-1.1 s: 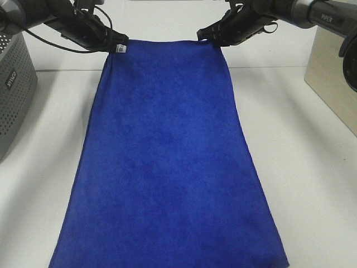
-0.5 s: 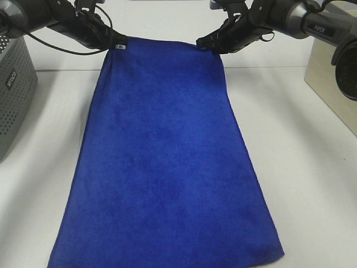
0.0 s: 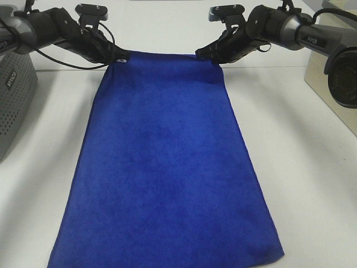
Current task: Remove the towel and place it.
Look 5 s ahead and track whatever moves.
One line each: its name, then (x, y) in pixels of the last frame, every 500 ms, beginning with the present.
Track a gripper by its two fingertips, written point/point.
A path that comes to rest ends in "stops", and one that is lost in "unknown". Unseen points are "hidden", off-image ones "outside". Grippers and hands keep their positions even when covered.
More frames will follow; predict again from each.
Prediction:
left gripper: (129, 54)/(128, 58) (130, 57)/(128, 60) (130, 61)/(128, 64) (130, 60)/(123, 66) (127, 58)/(121, 70) (105, 41)/(78, 42) outside outside outside outside outside
right gripper: (196, 53)/(197, 56) (195, 56)/(197, 59) (195, 56)/(197, 60) (197, 59)/(203, 66) (205, 53)/(212, 67) (223, 31)/(251, 35) outside outside outside outside outside

